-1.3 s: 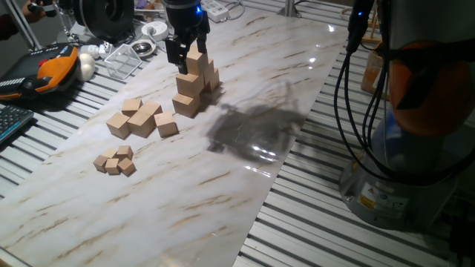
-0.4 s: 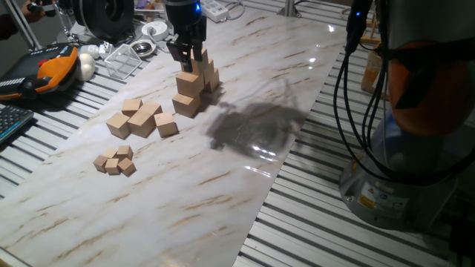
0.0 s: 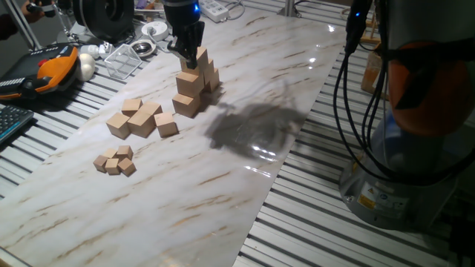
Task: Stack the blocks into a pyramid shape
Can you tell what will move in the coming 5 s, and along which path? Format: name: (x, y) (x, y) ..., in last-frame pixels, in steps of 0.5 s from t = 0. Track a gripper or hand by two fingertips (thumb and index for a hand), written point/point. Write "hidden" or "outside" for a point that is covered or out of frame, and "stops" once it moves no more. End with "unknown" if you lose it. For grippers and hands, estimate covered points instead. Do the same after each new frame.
human hand: (41, 12)/(43, 5) (40, 14)/(42, 8) (39, 16)/(41, 10) (39, 18)/(40, 12) (37, 21)/(39, 15) (35, 22)/(37, 16) (33, 22)/(36, 16) (31, 20)/(33, 14) (28, 17)/(31, 11) (26, 15)/(29, 9) outside
gripper: (191, 67)/(194, 64) (188, 68)/(188, 68) (183, 77)/(183, 77) (180, 81)/(180, 81) (178, 84)/(178, 84) (175, 89)/(175, 89) (171, 92)/(171, 92) (169, 93)/(169, 93) stops

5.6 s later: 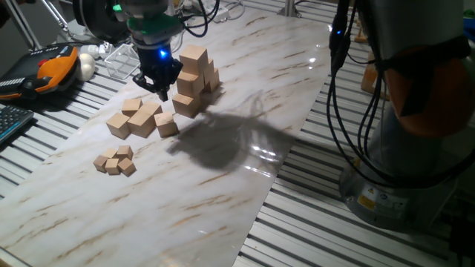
gripper: (163, 98)/(163, 98) (160, 103)/(160, 102) (152, 111)/(165, 107) (145, 112)/(171, 104) (146, 115)/(173, 106) (147, 117)/(175, 108) (148, 119)/(178, 110) (150, 121)/(180, 113) (151, 123)/(180, 115) (151, 124)/(180, 115) (155, 123)/(177, 117)

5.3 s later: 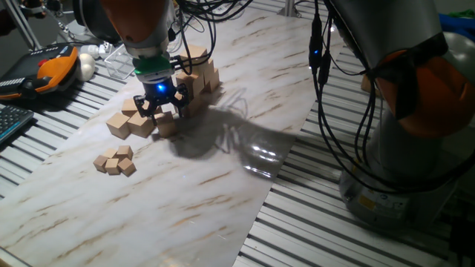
wooden cube: (166, 125) (167, 121) (167, 117) (167, 112) (163, 103) (162, 99) (163, 96) (163, 96) (164, 96) (162, 95) (160, 92)
gripper: (155, 121)/(177, 115) (158, 122)/(175, 118) (159, 120)/(175, 116) (157, 110)/(174, 107) (153, 98)/(170, 97) (153, 95)/(170, 96) (155, 90)/(170, 93) (154, 90)/(169, 93) (154, 89)/(170, 93) (154, 88)/(168, 92) (152, 85)/(166, 89)

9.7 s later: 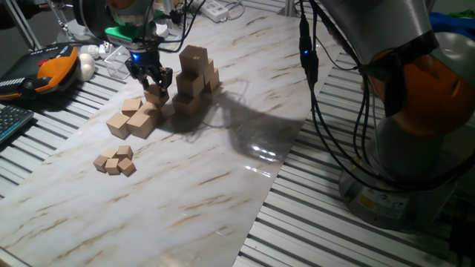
wooden cube: (157, 96) (156, 99) (155, 104) (155, 106) (154, 107) (154, 109) stops
wooden cube: (140, 125) (139, 128) (136, 131) stops
gripper: (148, 90)/(161, 94) (147, 93)/(161, 98) (147, 97)/(160, 102) (147, 99)/(160, 104) (147, 101)/(160, 106) (147, 102)/(160, 107) stops

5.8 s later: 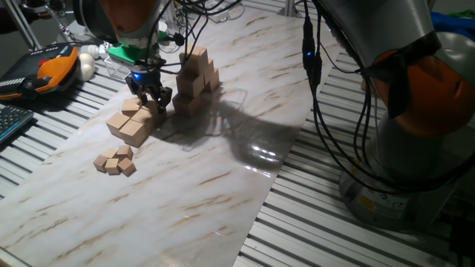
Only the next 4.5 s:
gripper: (146, 105)/(159, 111) (146, 105)/(159, 111) (145, 105)/(158, 111) (142, 103)/(160, 111) (141, 98)/(160, 106) (137, 97)/(157, 105) (137, 105)/(147, 108) (138, 112)/(139, 112) (136, 116)/(136, 116) (133, 121)/(133, 121)

